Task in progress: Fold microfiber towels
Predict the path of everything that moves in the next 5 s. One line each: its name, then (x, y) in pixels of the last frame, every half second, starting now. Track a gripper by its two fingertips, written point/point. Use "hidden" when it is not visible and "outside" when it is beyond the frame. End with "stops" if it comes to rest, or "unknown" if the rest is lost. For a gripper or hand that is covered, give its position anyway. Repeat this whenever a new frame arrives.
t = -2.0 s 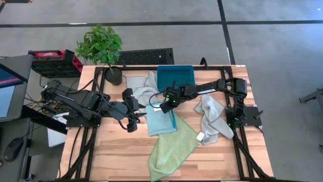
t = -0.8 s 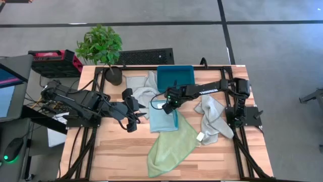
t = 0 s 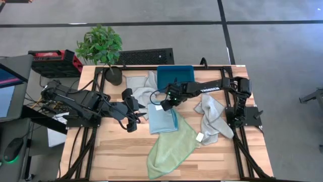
light blue towel: (163, 117) (162, 117) (162, 118) (164, 113) (168, 101) (173, 91) (177, 83) (180, 79) stops
robot's right gripper: (165, 107)/(169, 105) (165, 107)/(169, 105) (167, 105)/(167, 105) (167, 102)/(167, 102) (172, 88)/(172, 88) (177, 78)/(177, 78) (182, 70)/(182, 70) (185, 63)/(185, 63) (183, 71)/(184, 71) (185, 69)/(185, 69) (183, 70)/(188, 69)

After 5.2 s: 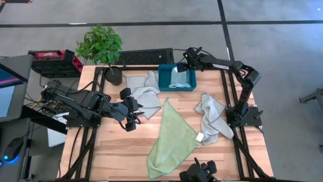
robot's right gripper: (182, 68)/(189, 67) (172, 74)/(176, 72) (174, 80)/(178, 77) (174, 80)/(177, 76) (170, 111)/(170, 104) (163, 106)/(165, 100) (164, 105)/(167, 100) stops

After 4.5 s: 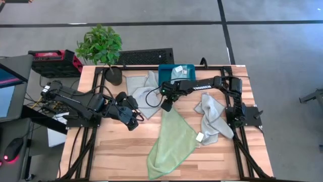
robot's left gripper: (139, 109)/(141, 113) (139, 109)/(141, 113) (139, 109)/(141, 113) (139, 109)/(141, 113) (153, 114)/(154, 119) (161, 108)/(161, 113) (162, 126)/(161, 129) (164, 122)/(165, 126) (168, 119)/(168, 123) (166, 121)/(167, 125) (163, 123)/(163, 123)
robot's right gripper: (165, 104)/(168, 99) (165, 106)/(168, 101) (166, 103)/(166, 102) (170, 103)/(170, 103) (177, 119)/(177, 119) (180, 127)/(180, 127) (180, 127)/(180, 127) (180, 127)/(180, 127) (180, 127)/(180, 127) (180, 126)/(180, 126) (183, 123)/(183, 122)

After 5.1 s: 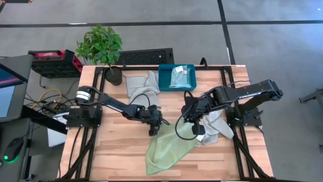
green towel: (170, 143) (167, 133) (166, 111) (163, 85) (165, 113) (166, 124) (167, 124) (167, 122) stops
robot's left gripper: (161, 123)/(161, 123) (150, 111)/(150, 111) (138, 92)/(138, 92) (137, 80)/(137, 80) (138, 117)/(138, 117) (137, 144)/(137, 144) (139, 133)/(139, 133) (140, 122)/(140, 122) (138, 116)/(138, 116) (137, 111)/(139, 112) (138, 109)/(142, 113)
robot's right gripper: (184, 122)/(184, 122) (189, 113)/(189, 113) (195, 91)/(195, 91) (196, 75)/(196, 75) (193, 109)/(193, 109) (195, 133)/(195, 132) (196, 124)/(196, 124) (192, 113)/(192, 113) (192, 106)/(192, 106) (192, 106)/(193, 104) (192, 111)/(195, 105)

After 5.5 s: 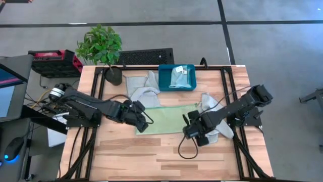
green towel: (167, 120) (167, 120) (167, 120) (164, 120) (157, 119) (153, 119) (150, 120) stops
robot's right gripper: (194, 133)/(192, 126) (195, 133)/(194, 126) (196, 130)/(195, 124) (194, 124)/(194, 124) (171, 117)/(171, 117) (158, 112)/(158, 112) (147, 109)/(147, 109) (144, 116)/(144, 116) (145, 120)/(144, 118) (144, 124)/(145, 117) (161, 113)/(165, 109)

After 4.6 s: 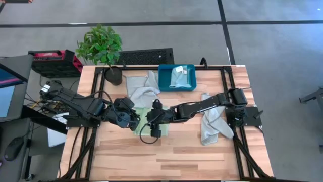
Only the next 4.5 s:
robot's left gripper: (136, 112)/(140, 116) (136, 112)/(140, 116) (136, 112)/(140, 116) (136, 112)/(140, 116) (136, 112)/(140, 116) (136, 112)/(140, 117) (132, 125)/(136, 127) (134, 133)/(138, 133) (132, 133)/(136, 134) (137, 137)/(141, 137)
robot's right gripper: (145, 124)/(146, 116) (162, 112)/(167, 108) (162, 116)/(167, 113) (165, 112)/(170, 109) (164, 113)/(169, 110) (163, 114)/(167, 111) (163, 112)/(164, 112) stops

